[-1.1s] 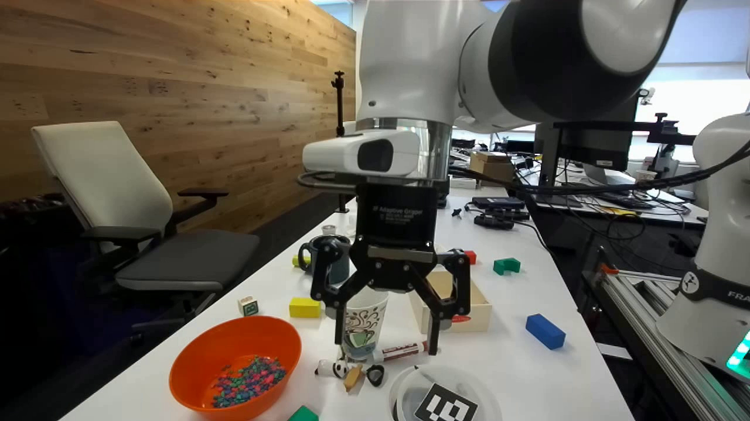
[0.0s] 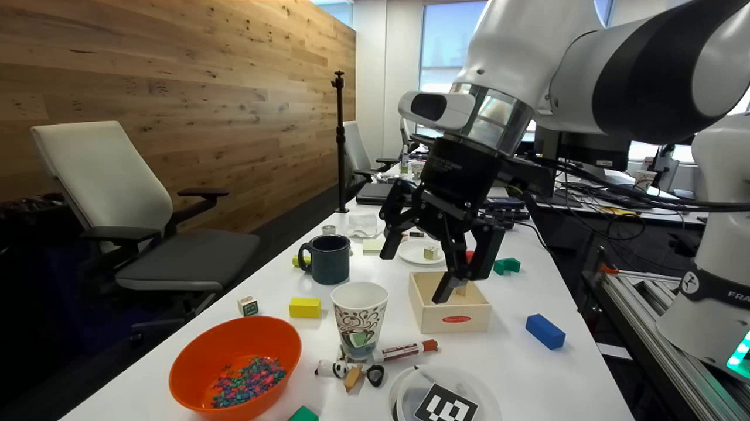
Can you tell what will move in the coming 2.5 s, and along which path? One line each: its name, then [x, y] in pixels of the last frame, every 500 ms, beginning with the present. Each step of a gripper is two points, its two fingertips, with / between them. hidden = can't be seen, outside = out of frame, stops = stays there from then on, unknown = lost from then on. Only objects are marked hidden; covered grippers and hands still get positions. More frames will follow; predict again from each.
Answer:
gripper: [386, 260]/[435, 300] [416, 225]/[443, 256] [456, 206]/[476, 222] [523, 198]/[556, 204] [545, 174]/[570, 180] [554, 171]/[572, 181]

